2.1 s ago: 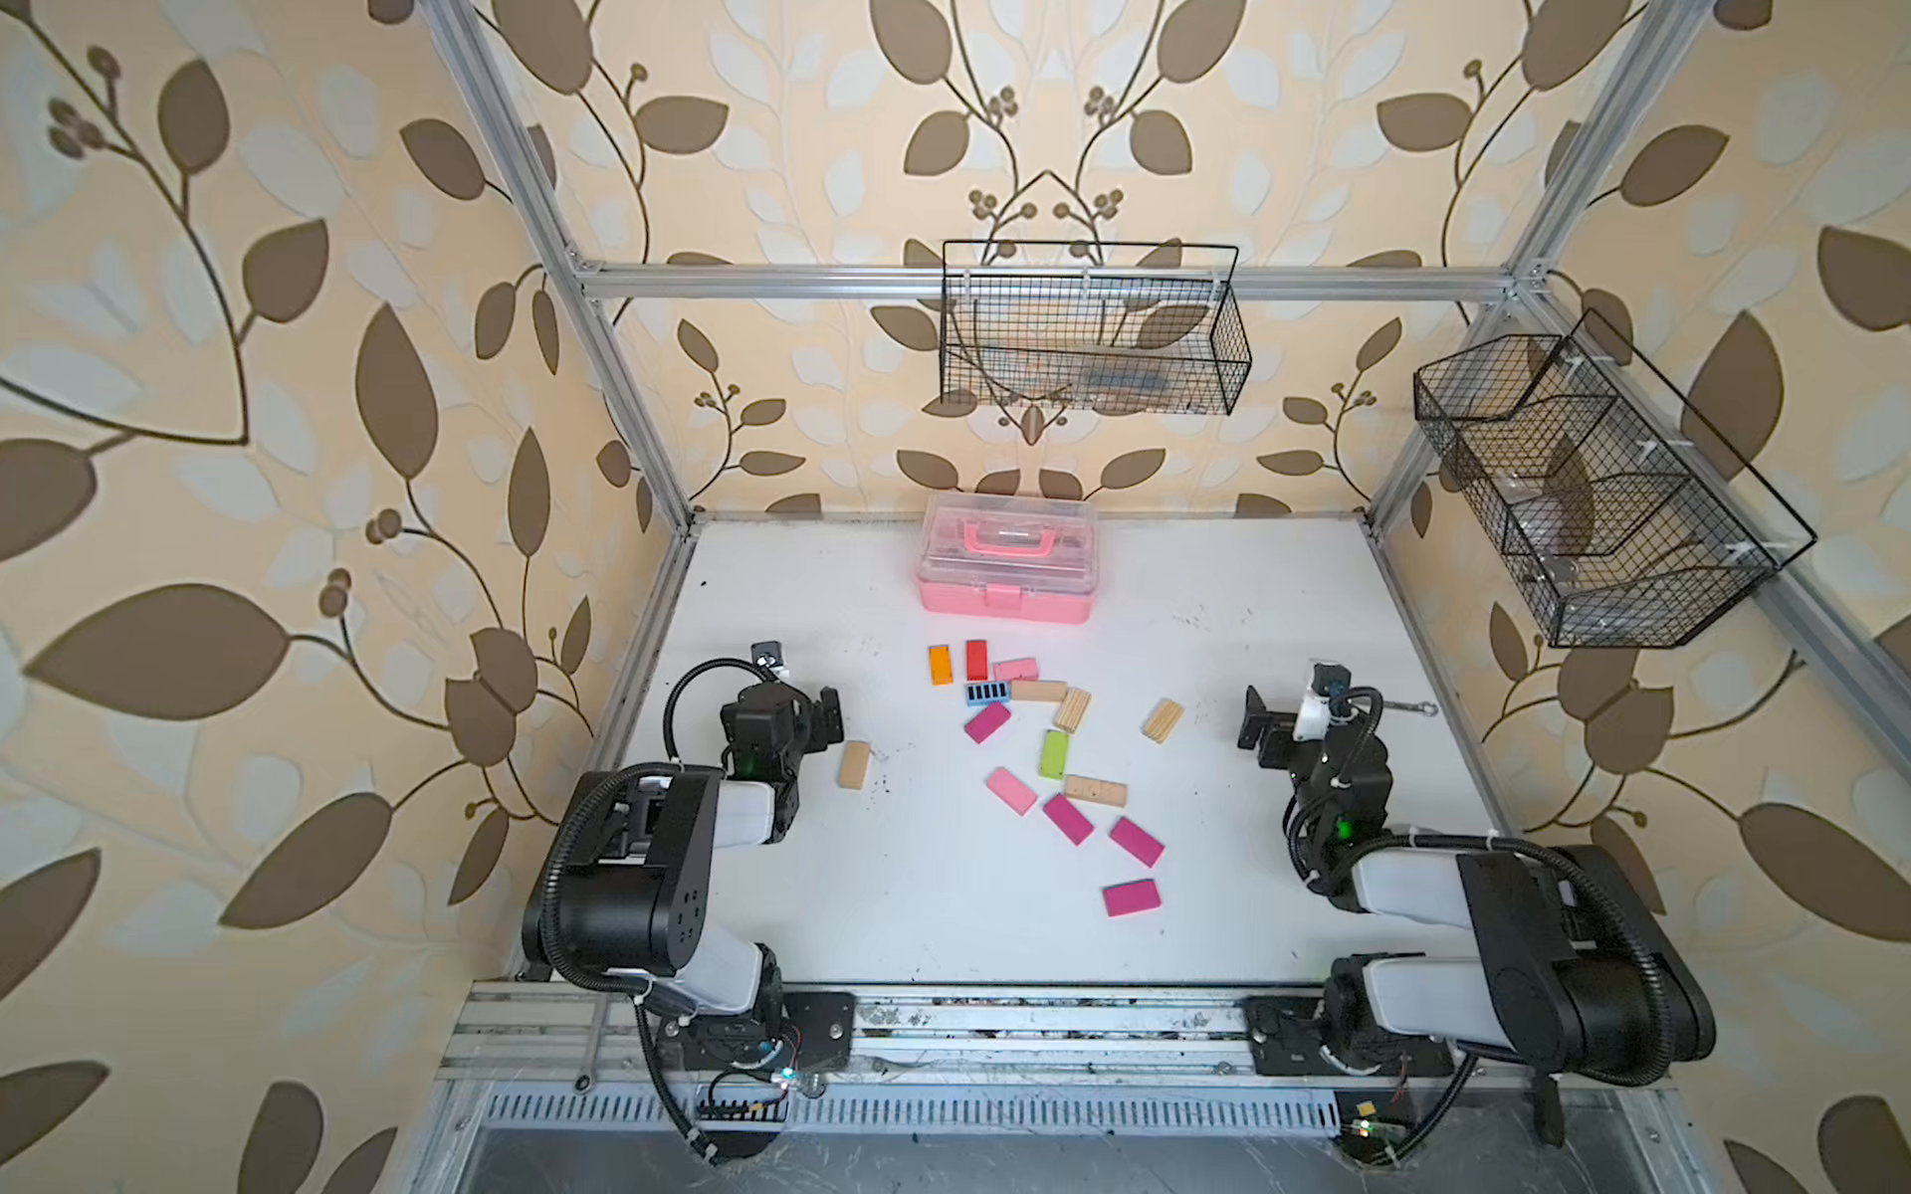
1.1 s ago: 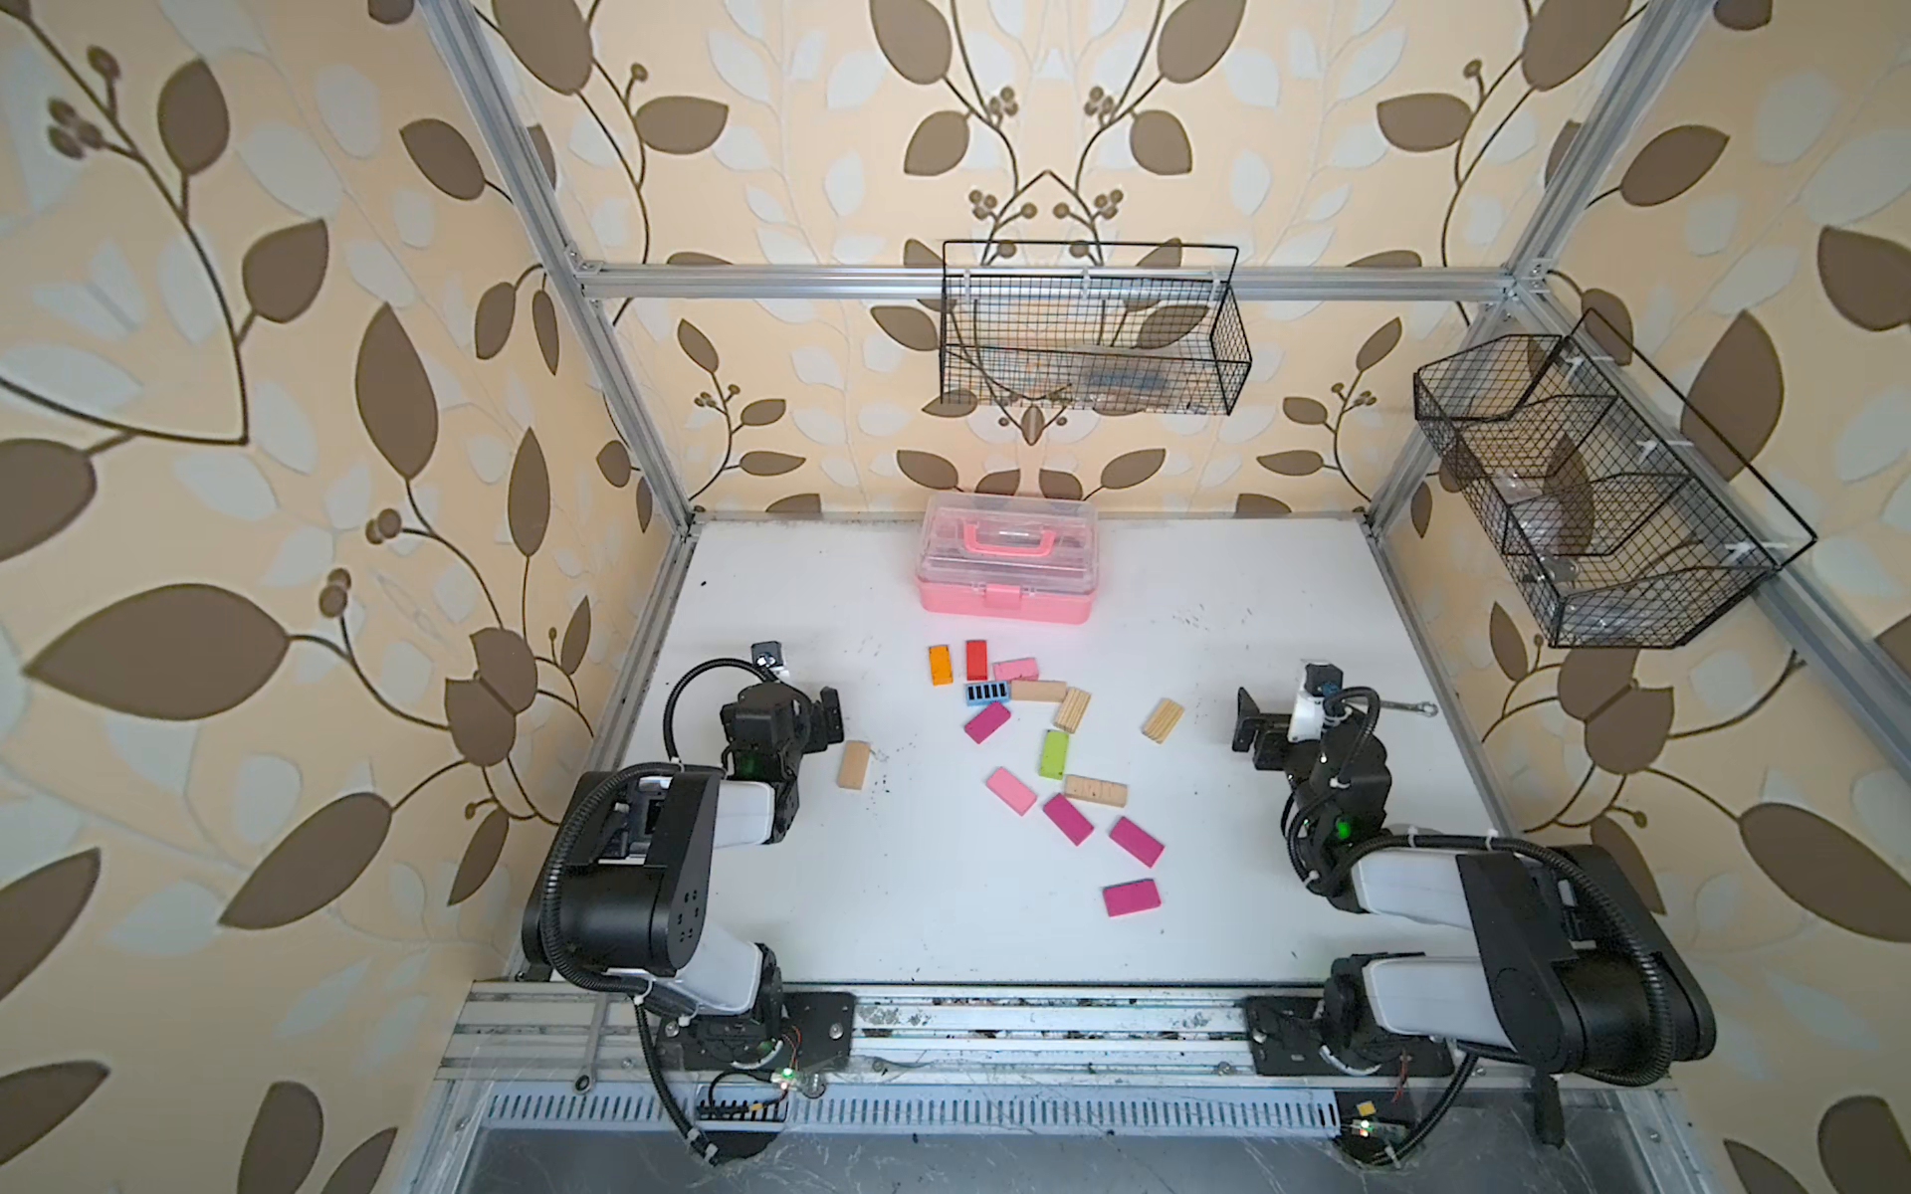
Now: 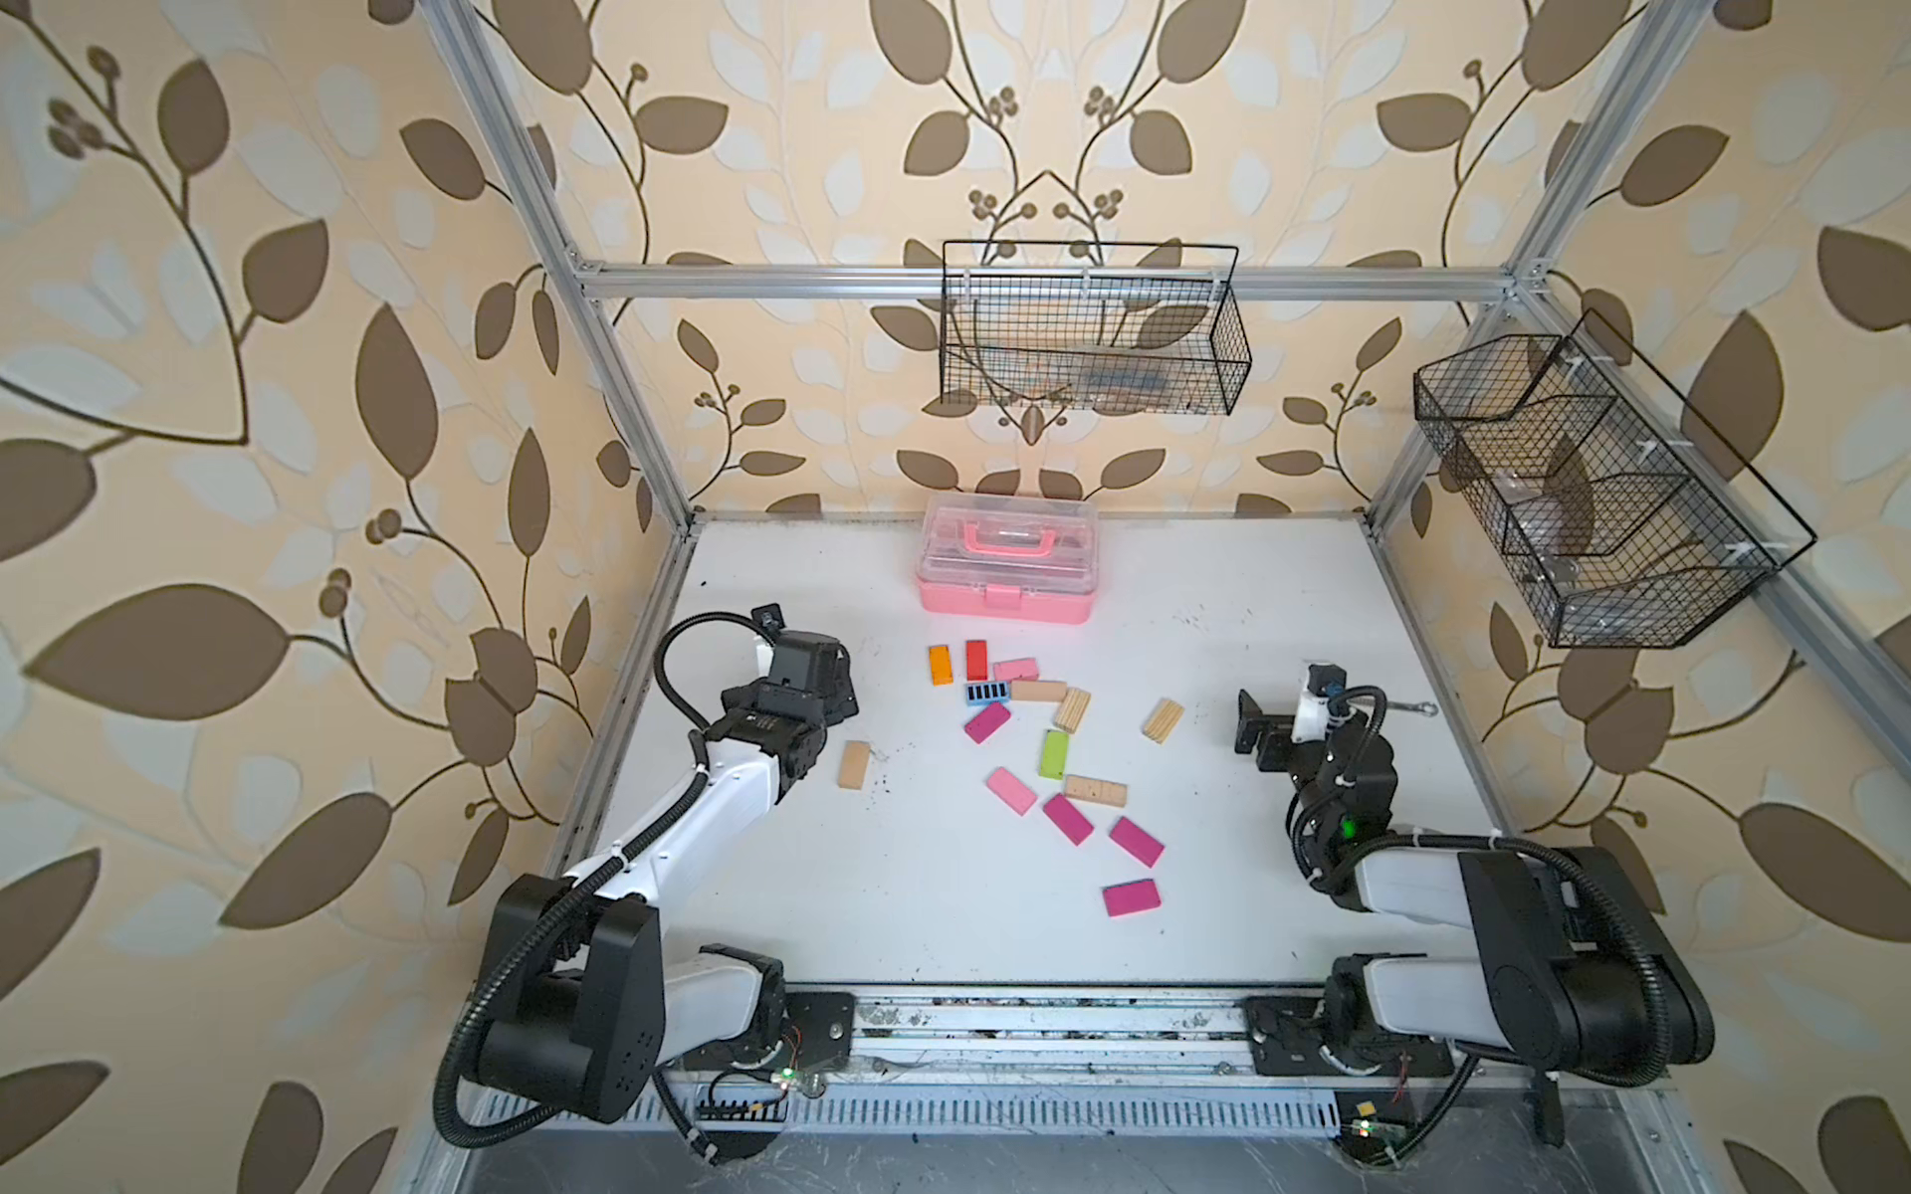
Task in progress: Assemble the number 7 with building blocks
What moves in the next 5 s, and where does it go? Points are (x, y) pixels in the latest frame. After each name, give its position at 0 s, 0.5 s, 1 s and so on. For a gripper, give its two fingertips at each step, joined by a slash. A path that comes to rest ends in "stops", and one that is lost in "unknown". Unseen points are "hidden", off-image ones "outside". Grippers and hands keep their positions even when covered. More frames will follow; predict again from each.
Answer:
plain wooden block: (854, 764) (854, 764) (854, 764) (854, 764) (854, 764) (854, 764) hidden (897, 746) (897, 745) hidden hidden
robot's left gripper: (751, 699)/(827, 678) (829, 705)/(904, 693) (855, 710)/(928, 697) (820, 751)/(895, 735) (820, 768)/(880, 752) (848, 774)/(906, 757) (891, 758)/(957, 736) (859, 717)/(930, 710) (876, 736)/(944, 743) (890, 744)/(948, 752) (880, 752)/(930, 759)
robot's right gripper: (1242, 694)/(1317, 694) (1214, 629)/(1293, 625) (1085, 753)/(1156, 729) (1038, 822)/(1096, 787) (1022, 787)/(1073, 754) (1029, 775)/(1079, 744) (1016, 785)/(1062, 750) (1023, 774)/(1069, 737) (1051, 759)/(1099, 724) stops

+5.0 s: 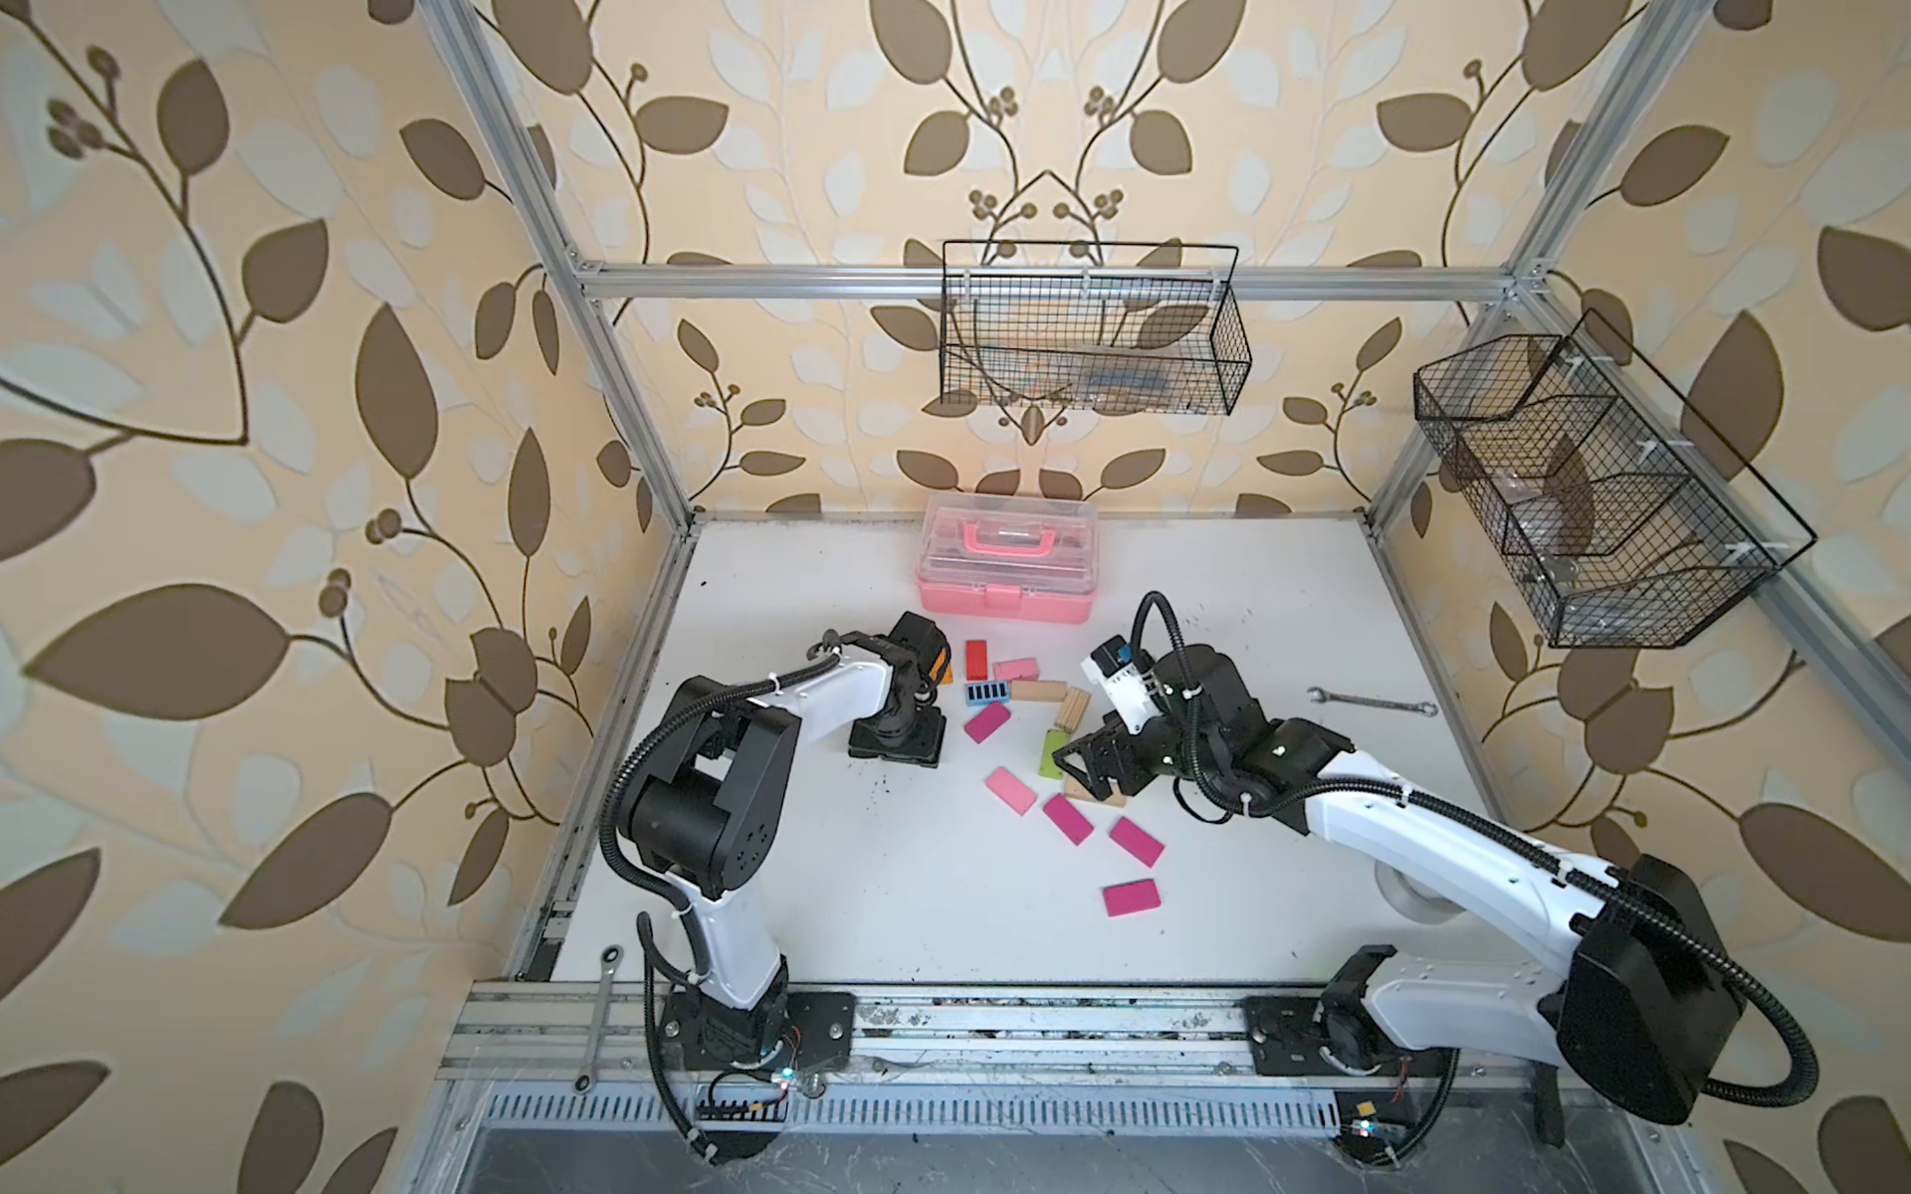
light pink block: (1009, 791) (1009, 791) (1009, 791) (1009, 791) (1009, 791) hidden (1003, 788) (920, 734) (912, 727) stops
robot's left gripper: (880, 752)/(930, 759) (869, 741)/(917, 746) (843, 727)/(887, 729) (826, 723)/(896, 724) (774, 699)/(854, 681) (768, 738)/(852, 726) (772, 745)/(856, 735) (716, 746)/(803, 723) (708, 747)/(796, 722) (716, 746)/(804, 722) (739, 746)/(822, 727)
robot's right gripper: (1056, 758)/(1103, 724) (1047, 769)/(1092, 734) (1030, 806)/(1071, 768) (1014, 829)/(1051, 789) (999, 811)/(1029, 780) (995, 808)/(1020, 781) (1005, 801)/(1016, 787) (923, 745)/(930, 729) (913, 731)/(918, 714) stops

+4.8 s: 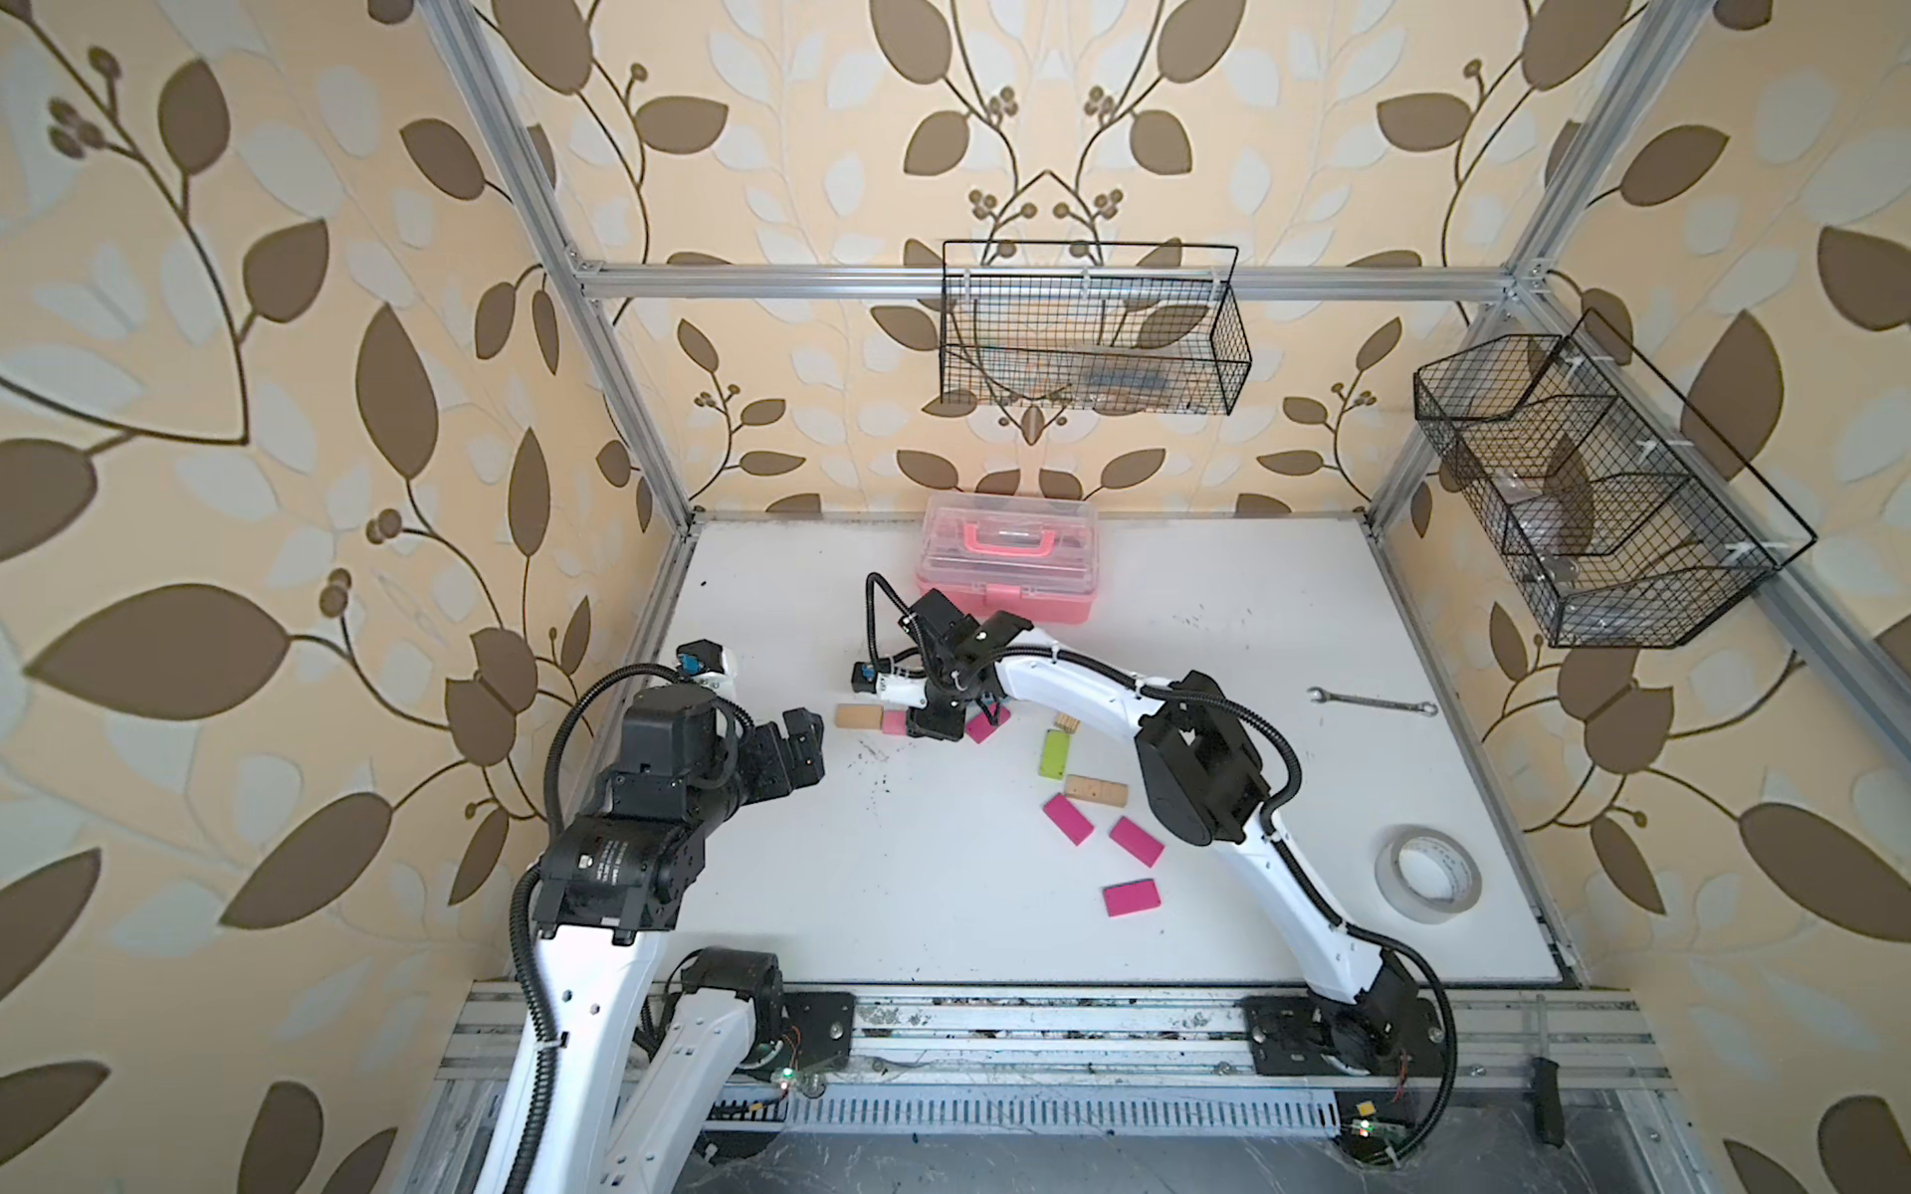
robot's left gripper: (734, 744)/(819, 724) (740, 743)/(823, 724) (740, 743)/(823, 724) (740, 741)/(823, 723) (740, 741)/(824, 723) (743, 742)/(826, 725) (743, 742)/(827, 725) (747, 742)/(829, 725) (814, 726)/(881, 706) (935, 705)/(1003, 704) (988, 717)/(1054, 736)
robot's right gripper: (911, 732)/(914, 713) (905, 729)/(907, 708) (900, 731)/(902, 710) (900, 728)/(901, 710) (897, 724)/(898, 707) (896, 725)/(898, 704) (894, 727)/(896, 700) (920, 712)/(929, 670) (1022, 747)/(1064, 697) (1129, 741)/(1192, 713) (1169, 719)/(1235, 710)

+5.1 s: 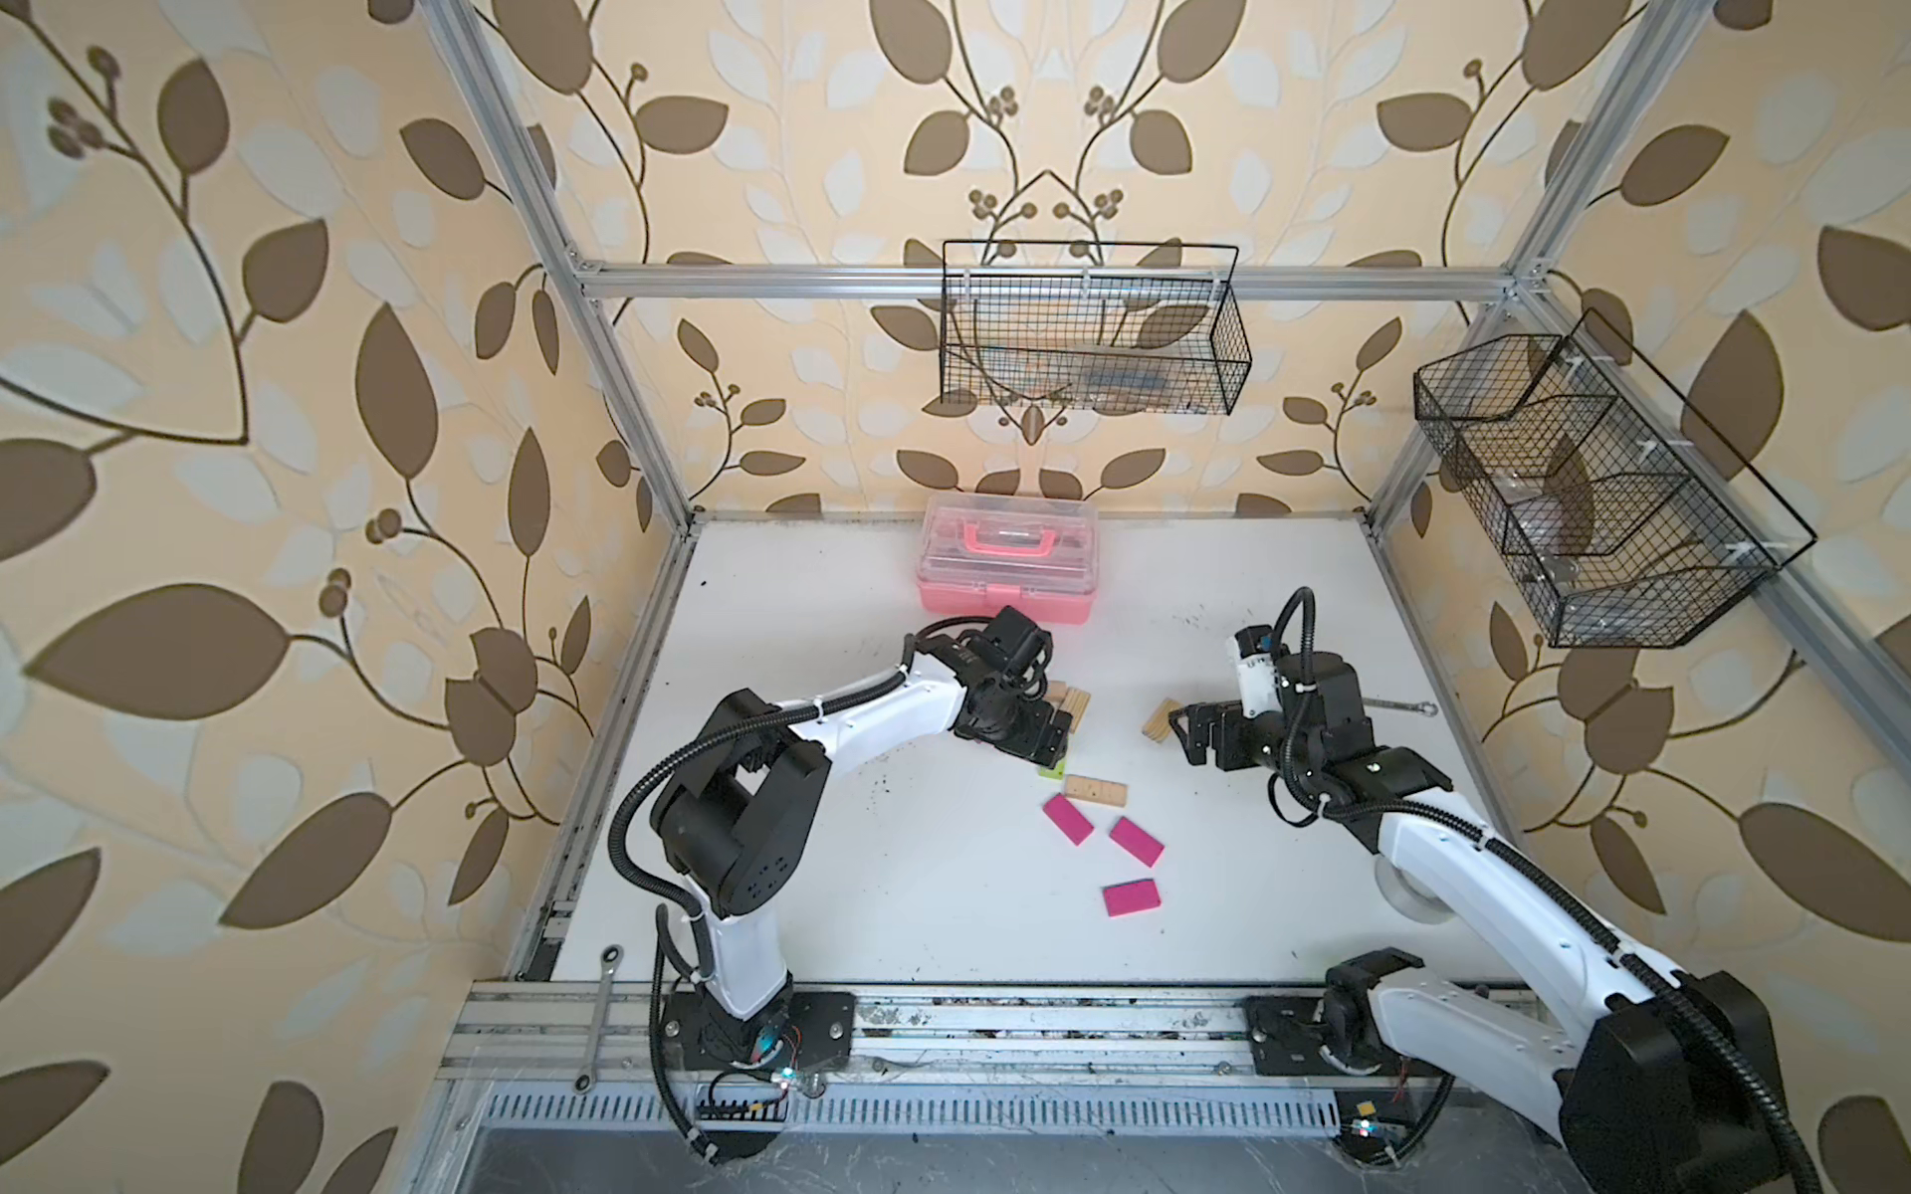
lime green block: (1054, 752) (1054, 752) (1054, 752) (1054, 752) (1054, 752) (1054, 753) (1051, 754) (1042, 751) (1006, 758) (950, 771) (902, 772)
robot's left gripper: (1000, 729)/(1062, 750) (1048, 748)/(1104, 781) (1087, 765)/(1129, 815) (1093, 775)/(1129, 825) (1084, 775)/(1118, 817) (1042, 728)/(1084, 762) (1029, 733)/(1067, 762) (1035, 741)/(1059, 758) (1023, 755)/(1041, 767) (946, 771)/(967, 779) (884, 763)/(905, 764)
robot's right gripper: (1171, 718)/(1237, 710) (1186, 720)/(1250, 719) (1196, 715)/(1259, 717) (1194, 714)/(1257, 715) (1191, 716)/(1252, 715) (1188, 716)/(1249, 715) (1177, 719)/(1237, 713) (1171, 722)/(1231, 714) (1156, 728)/(1213, 715) (1111, 740)/(1165, 714) (1071, 762)/(1117, 718)

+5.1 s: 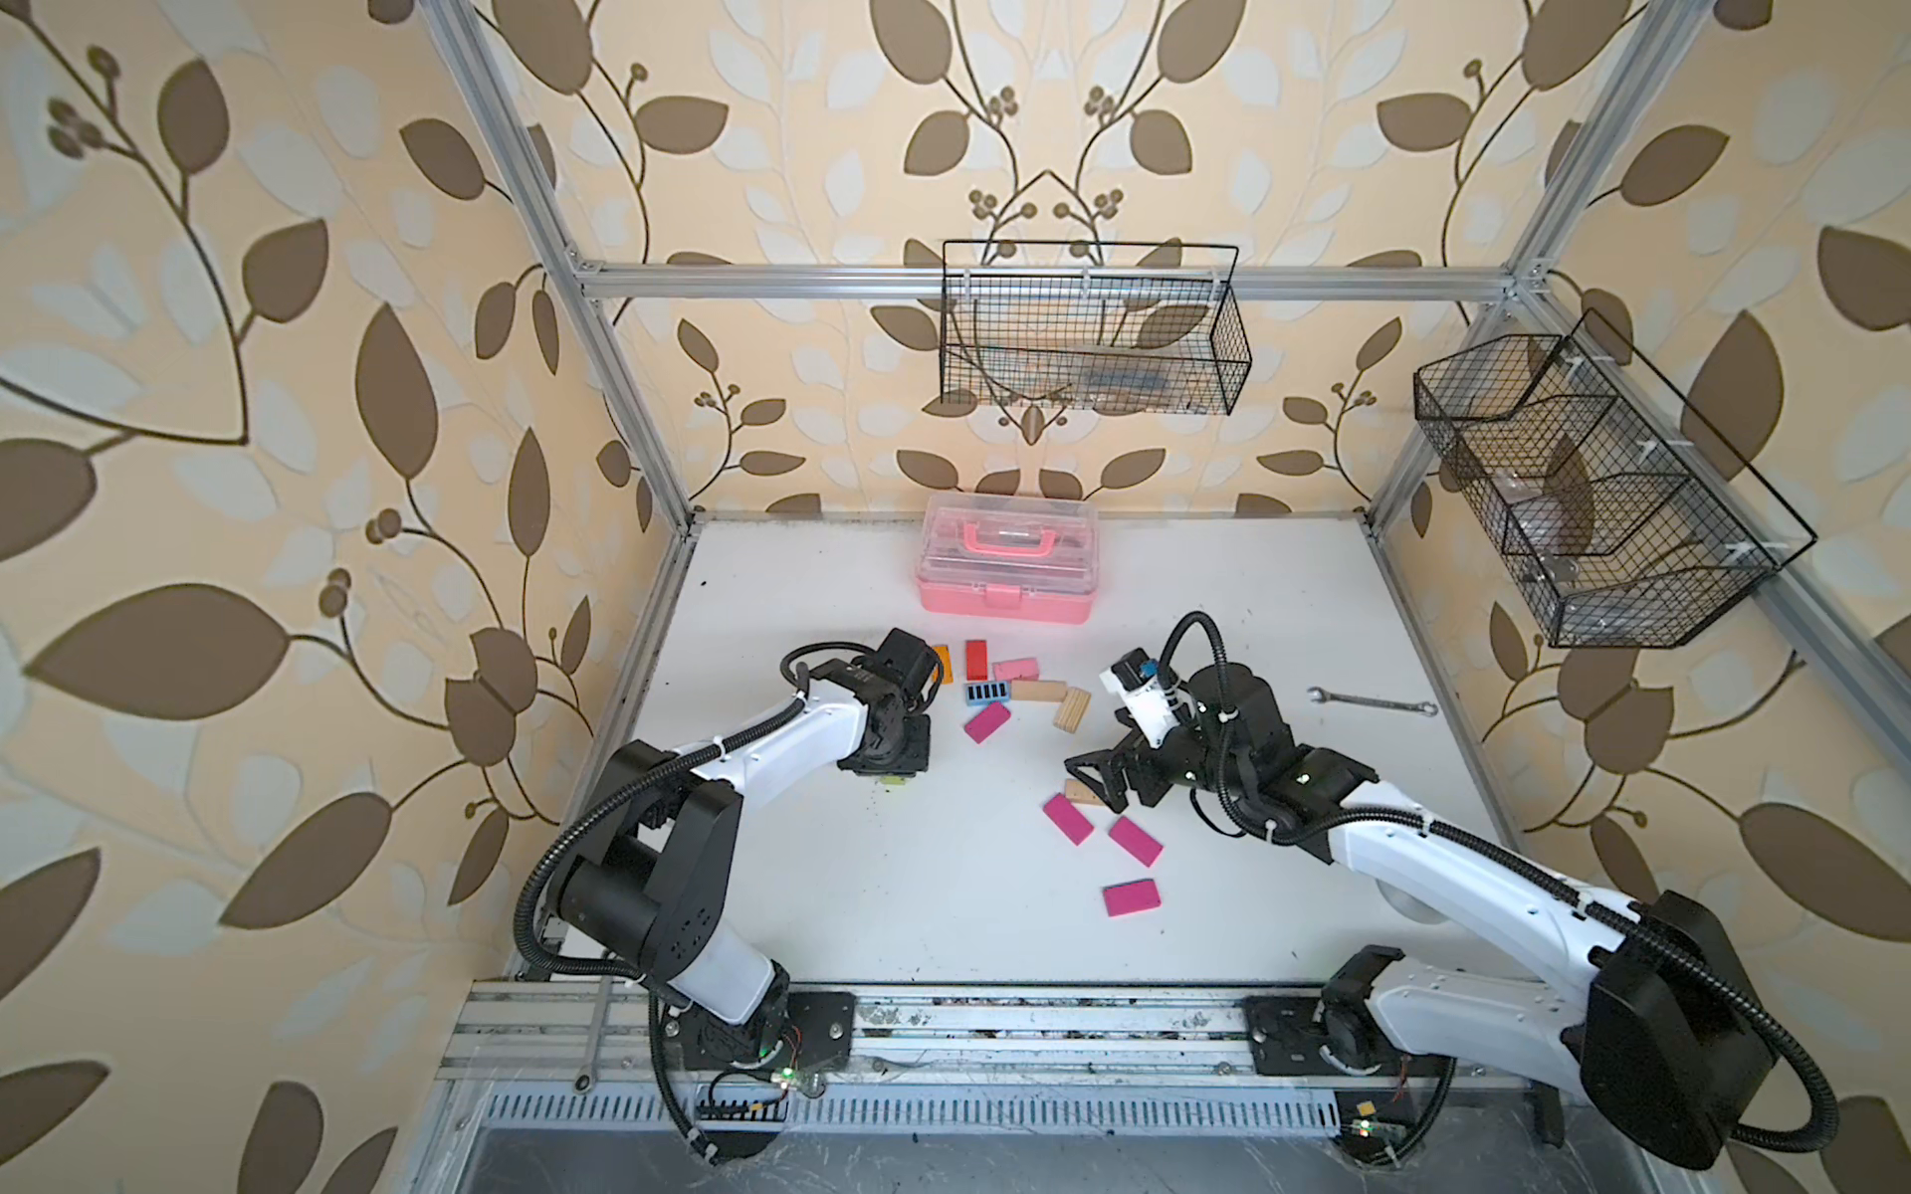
robot's left gripper: (885, 760)/(906, 761) (895, 761)/(915, 761) (896, 753)/(917, 753) (895, 752)/(922, 751) (875, 756)/(937, 754) (828, 738)/(907, 734) (811, 726)/(894, 724) (815, 730)/(897, 730) (814, 729)/(897, 731) (805, 729)/(889, 726) (771, 769)/(855, 747)
robot's right gripper: (1068, 765)/(1114, 719) (1059, 772)/(1103, 721) (1057, 778)/(1100, 727) (1056, 780)/(1099, 728) (1052, 779)/(1094, 729) (1068, 723)/(1125, 700) (1151, 710)/(1203, 713) (1134, 704)/(1164, 705) (1144, 720)/(1168, 719) (1088, 721)/(1105, 716) (950, 793)/(967, 784)

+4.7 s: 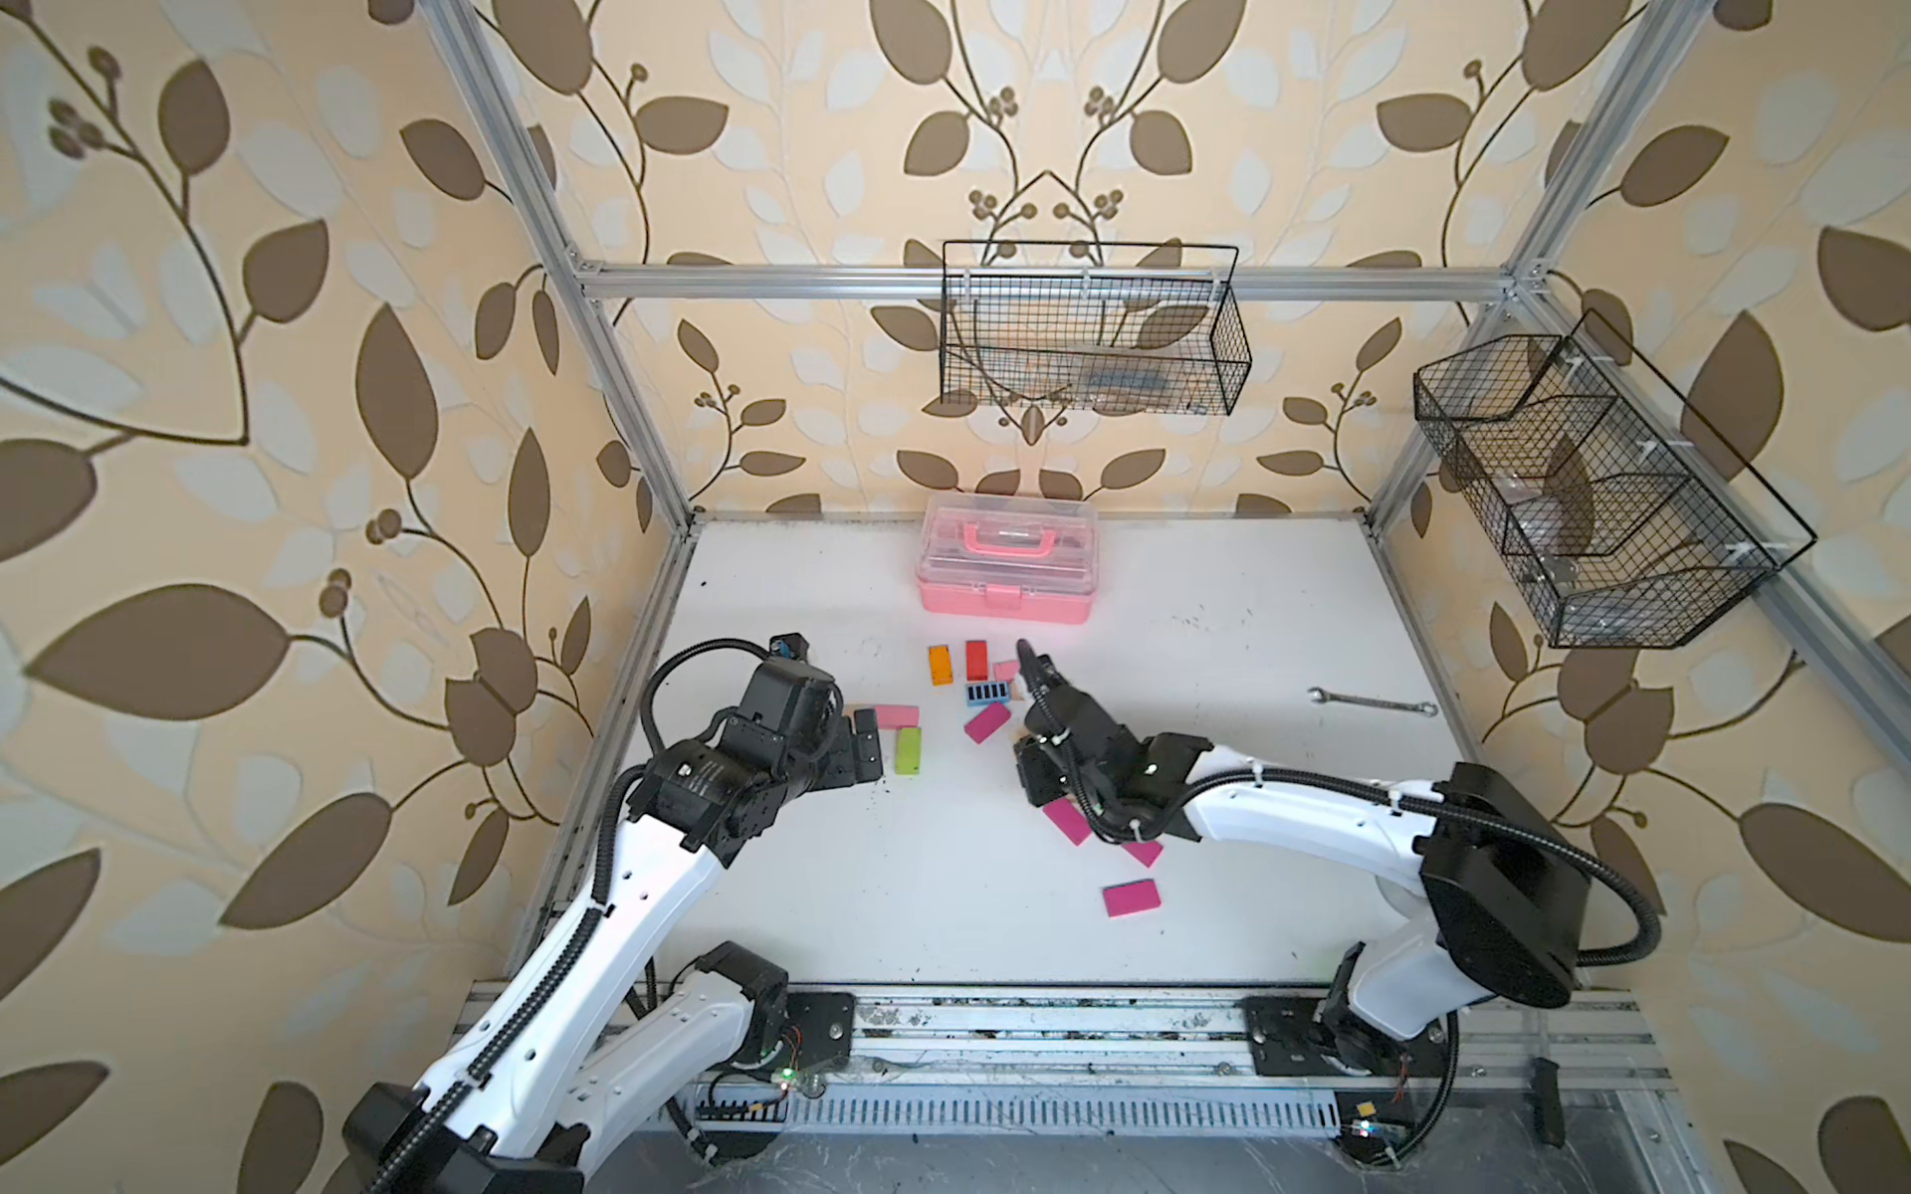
plain wooden block: (1030, 761) hidden hidden (899, 830) (900, 831) (902, 833) (901, 833) (895, 833) (893, 822) (896, 806) (902, 800)
robot's left gripper: (787, 747)/(872, 735) (768, 769)/(851, 744) (776, 767)/(858, 742) (804, 802)/(879, 778) (844, 839)/(904, 821) (862, 838)/(917, 830) (868, 834)/(909, 830) (877, 837)/(911, 835) (883, 834)/(906, 833) (889, 808)/(911, 809) (895, 801)/(916, 803)
robot's right gripper: (1020, 749)/(1037, 742) (926, 805)/(945, 796) (897, 812)/(926, 799) (936, 816)/(951, 808) (985, 753)/(1003, 744) (1027, 736)/(1048, 726) (1027, 735)/(1049, 724) (1032, 734)/(1054, 723) stops

